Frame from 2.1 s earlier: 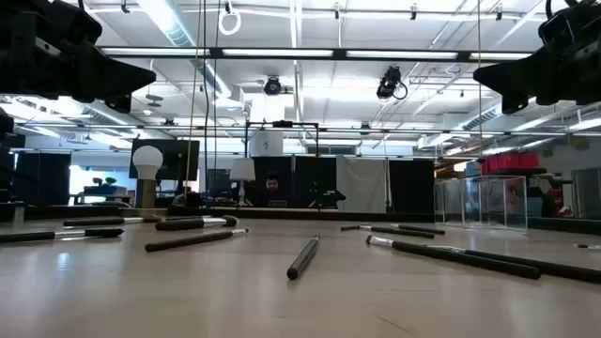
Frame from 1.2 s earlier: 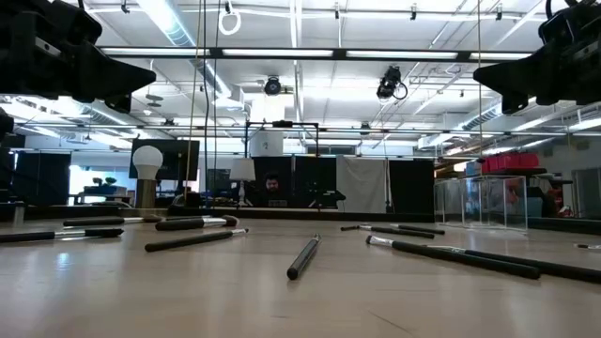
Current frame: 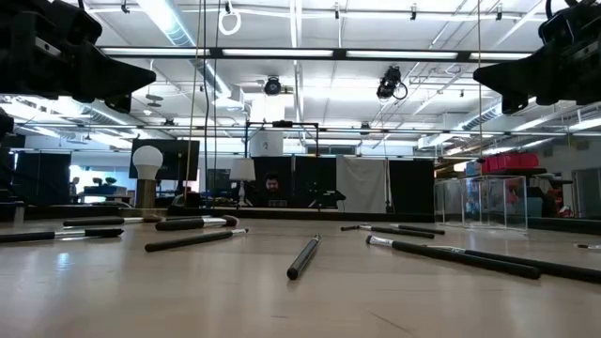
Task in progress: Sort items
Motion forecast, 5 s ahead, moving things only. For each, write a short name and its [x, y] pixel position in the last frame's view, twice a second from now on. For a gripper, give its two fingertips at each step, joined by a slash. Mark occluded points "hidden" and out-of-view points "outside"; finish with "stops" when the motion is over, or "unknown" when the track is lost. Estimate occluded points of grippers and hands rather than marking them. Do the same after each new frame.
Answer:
thin black makeup brush: [397, 231] [397, 231] [397, 231] [397, 231] [397, 231] [397, 231] [399, 230] [383, 156] [350, 69] [342, 32] [349, 28]
thin black makeup brush: [364, 227] [364, 227] [364, 227] [364, 227] [364, 227] [364, 227] [333, 224] [312, 223] [297, 223] [285, 222] [276, 222]
robot's left gripper: [156, 80]/[155, 79] [156, 79]/[155, 79] [156, 78]/[155, 78] [156, 78]/[155, 77] [156, 78]/[155, 77] [156, 78]/[155, 77] [155, 77]/[155, 77] [138, 50]/[137, 50] [189, 43]/[175, 32] outside outside
robot's right gripper: [476, 77]/[474, 78] [487, 27]/[484, 31] [465, 55]/[463, 58] [401, 110]/[401, 115] [372, 204]/[386, 204] [379, 237]/[388, 236] [386, 240]/[387, 239] [350, 149]/[350, 149] [325, 33]/[325, 34] outside [328, 6]/[328, 7]

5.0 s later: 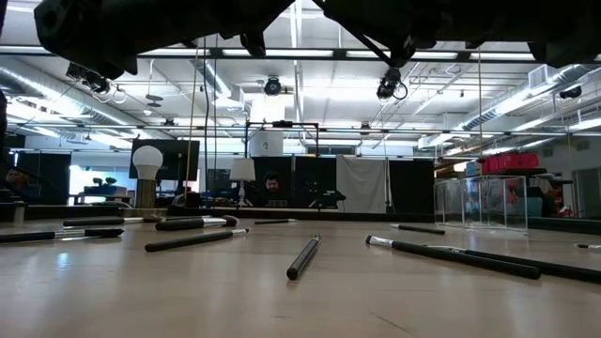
thin black makeup brush: [349, 28] [341, 66] [347, 81] [347, 93] [406, 100] [437, 118] [443, 157] [449, 189] [452, 192] stops
thin black makeup brush: [276, 222] [276, 222] [281, 222] [285, 223] [292, 223] stops
robot's left gripper: outside [332, 14]/[332, 12] [346, 23]/[346, 22] [341, 28]/[341, 22] [295, 54]/[290, 39] [287, 79]/[284, 66] [287, 77]/[284, 64] [286, 79]/[284, 65] [284, 121]/[289, 114] [302, 166]/[316, 161] [295, 204]/[311, 203]
robot's right gripper: [328, 6]/[328, 7] [345, 44]/[346, 52] [323, 53]/[327, 63] [330, 64]/[330, 65] [414, 67]/[414, 68] [441, 121]/[441, 121] [443, 161]/[445, 162] [436, 175]/[447, 178] [409, 118]/[419, 124] [416, 113]/[416, 115] [417, 131]/[417, 132]

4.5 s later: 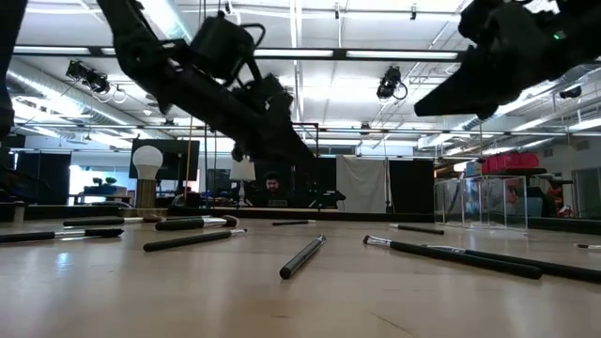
thin black makeup brush: [295, 223] [294, 223] [293, 223] [297, 219] [324, 203] [351, 187] [368, 157] [382, 123] [432, 53] [482, 77] [494, 117]
robot's left gripper: [302, 166]/[316, 161] [295, 204]/[311, 203] [292, 226]/[300, 228] [291, 238]/[291, 239] [308, 225]/[308, 225] [340, 199]/[340, 199] [388, 120]/[388, 120] [391, 110]/[392, 109] [386, 125]/[392, 110] [379, 143]/[386, 128] [379, 143]/[386, 129]
robot's right gripper: [416, 113]/[416, 115] [417, 131]/[417, 132] [435, 122]/[434, 123] [493, 144]/[493, 144] [488, 172]/[479, 179] [462, 199]/[455, 204] [411, 117]/[413, 129] [408, 89]/[408, 90] [466, 9]/[466, 10] [483, 53]/[483, 54] [496, 102]/[497, 103]

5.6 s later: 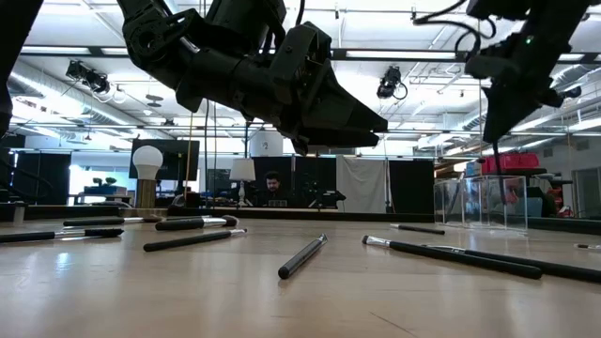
thin black makeup brush: [498, 162] [500, 186] [491, 192] [485, 195] stops
thick powder brush with round head: [196, 223] [196, 223] [196, 223] [196, 223] [196, 223] [196, 223] [195, 222] [211, 205] [294, 81] [320, 26] [325, 30]
robot's left gripper: [379, 142]/[386, 128] [379, 143]/[386, 128] [379, 143]/[386, 128] [346, 135]/[353, 123] [206, 154]/[213, 155] [191, 207]/[204, 208] [189, 227]/[197, 230] [205, 224]/[206, 225] [298, 83]/[298, 79] [321, 36]/[322, 30] [321, 36]/[322, 30]
robot's right gripper: [488, 143]/[489, 143] [488, 164]/[491, 164] [485, 145]/[498, 149] [431, 61]/[432, 80] [440, 88]/[424, 105] [419, 89]/[407, 105] [412, 65]/[400, 84] [410, 92]/[400, 108] [360, 111]/[358, 125] [332, 16]/[335, 39] outside/[326, 12]

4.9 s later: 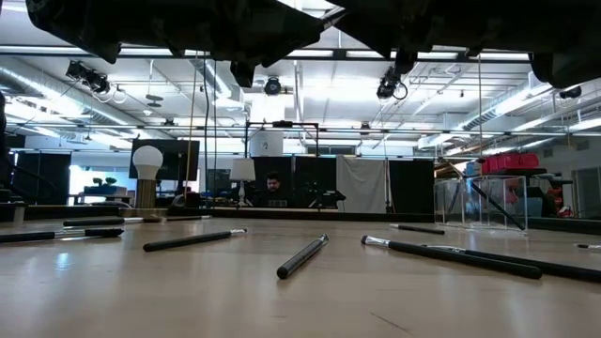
thick powder brush with round head: [320, 25] [340, 44] [413, 75] [454, 109] [464, 144] [469, 178] [470, 192] stops
robot's left gripper: [321, 36]/[322, 31] [318, 58]/[320, 45] [308, 100]/[313, 87] [308, 101]/[314, 88] [308, 102]/[313, 90] [308, 103]/[313, 89] [308, 103]/[313, 89] [307, 103]/[313, 89] [301, 104]/[306, 91] [169, 161]/[178, 157] [118, 202]/[134, 203]
robot's right gripper: outside/[327, 15] [342, 21]/[343, 24] [422, 47]/[424, 49] [452, 116]/[455, 117] [456, 146]/[459, 147] [456, 174]/[460, 176] [457, 181]/[467, 185] [447, 148]/[463, 155] [437, 109]/[445, 117] [420, 14]/[413, 31] [414, 39]/[403, 55]

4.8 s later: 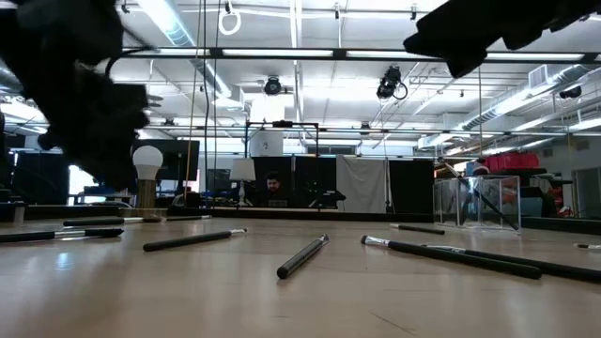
black makeup brush with tapered head: [112, 222] [114, 222] [115, 222] [195, 130] [239, 53] [259, 57] [279, 62] [360, 77] [481, 100] [493, 116] [494, 138]
robot's left gripper: [122, 189]/[136, 191] [121, 223]/[133, 221] [128, 222]/[129, 222] [208, 126]/[208, 125] [248, 51]/[248, 49] [291, 57]/[292, 57] [295, 54]/[296, 53] [291, 70]/[298, 63] [293, 85]/[304, 77] [298, 87]/[308, 78] [298, 87]/[307, 78]
robot's right gripper: [416, 34]/[405, 49] [409, 22]/[398, 39] [409, 21]/[398, 39] [381, 51]/[377, 66] [312, 59]/[317, 82] [298, 31]/[304, 56] [301, 37]/[306, 51] [371, 63]/[371, 64] [481, 89]/[481, 90] [495, 106]/[495, 107] [491, 131]/[492, 132]

